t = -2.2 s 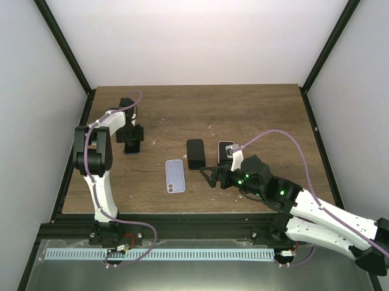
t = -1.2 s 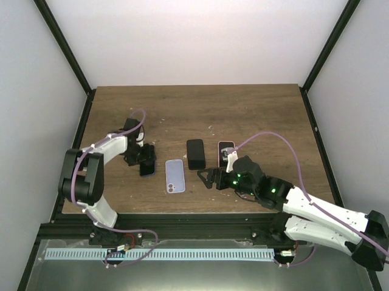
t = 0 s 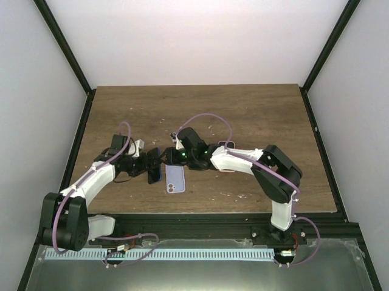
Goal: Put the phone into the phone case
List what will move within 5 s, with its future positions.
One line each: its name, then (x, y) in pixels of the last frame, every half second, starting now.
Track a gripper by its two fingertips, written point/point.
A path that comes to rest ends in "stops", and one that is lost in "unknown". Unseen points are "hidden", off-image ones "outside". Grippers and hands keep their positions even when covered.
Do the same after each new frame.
blue-edged phone: (154, 166) (156, 167) (160, 170) (170, 177) (174, 176) (177, 175) (178, 173) (176, 173) stops
robot's left gripper: (149, 168)/(160, 162) (151, 169)/(162, 163) (152, 171)/(163, 165) (153, 166)/(164, 160) (156, 170)/(164, 164) (159, 175)/(167, 169) (162, 175)/(169, 170) stops
robot's right gripper: (159, 159)/(165, 160) (158, 157)/(162, 157) (160, 159)/(161, 159) (172, 166)/(173, 166) (179, 161)/(180, 162) (180, 164)/(181, 165) (181, 163)/(182, 163) (180, 163)/(181, 163) (177, 164)/(177, 164) stops

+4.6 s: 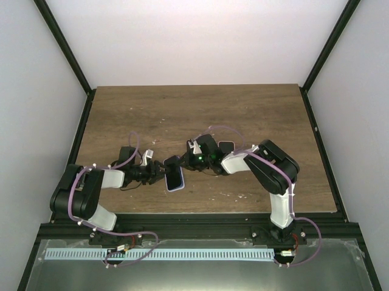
blue-edged phone: (174, 173) (174, 173) (176, 174) (176, 174) (177, 175) (179, 176) (183, 180) (184, 180) (184, 180) stops
lavender phone case: (174, 175) (175, 175) (176, 175) (176, 175) (177, 175) (179, 177) (183, 181) (184, 181) (184, 181) stops
robot's left gripper: (166, 174)/(170, 169) (165, 176)/(170, 171) (163, 172)/(168, 168) (164, 171)/(170, 167) (167, 171)/(171, 168) (173, 175)/(176, 173) (175, 179)/(179, 176) (177, 178)/(180, 175) (178, 178)/(180, 175) (178, 179)/(180, 176) (182, 175)/(183, 175)
robot's right gripper: (176, 164)/(177, 164) (178, 165)/(180, 166) (181, 169)/(188, 170) (185, 172)/(187, 172) (184, 174)/(185, 174) (189, 177)/(190, 177) (190, 179)/(192, 179) (188, 179)/(189, 179) (193, 179)/(197, 179) (192, 181)/(192, 181) (195, 181)/(198, 182)

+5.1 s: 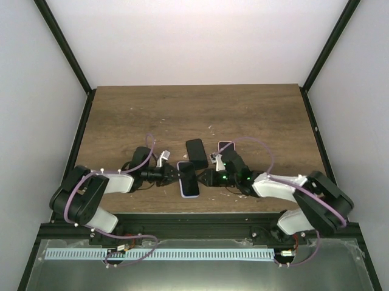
blue-edged phone: (188, 179) (188, 176) (188, 178) (188, 179) (188, 179) (188, 177) (187, 176) (188, 169) (189, 163) (190, 161) (188, 159)
lavender phone case: (188, 179) (188, 176) (188, 178) (188, 179) (188, 179) (188, 178) (187, 176) (188, 170) (189, 163) (190, 161) (188, 159)
robot's left gripper: (183, 176)/(184, 175) (184, 171)/(184, 171) (183, 174)/(183, 174) (184, 175)/(184, 174) (184, 174)/(184, 174) (184, 175)/(184, 174) (184, 174)/(184, 173) (184, 170)/(185, 170) (186, 159)/(186, 159) stops
robot's right gripper: (197, 178)/(202, 178) (198, 171)/(206, 172) (196, 168)/(198, 168) (197, 168)/(197, 169) (193, 165)/(194, 165) (194, 164)/(194, 164) (192, 162)/(192, 162) (192, 164)/(195, 166) (195, 177)/(198, 179) stops

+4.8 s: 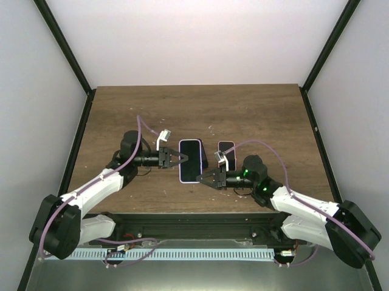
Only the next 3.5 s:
blue-edged phone: (191, 161) (185, 156) (179, 152) (174, 154) (172, 157) stops
lavender phone case: (191, 161) (185, 157) (179, 153) (174, 154) (172, 157) stops
robot's left gripper: (187, 158)/(187, 158) (184, 160)/(184, 159) (173, 150)/(174, 149) (171, 152)/(172, 151) (164, 157)/(170, 153) (153, 150)/(168, 143) (146, 143)/(161, 142) (148, 145)/(160, 147)
robot's right gripper: (197, 178)/(197, 179) (198, 176)/(205, 180) (202, 173)/(211, 175) (203, 173)/(214, 175) (203, 172)/(215, 175) (211, 164)/(226, 167) (229, 147)/(249, 154) (237, 143)/(256, 148)

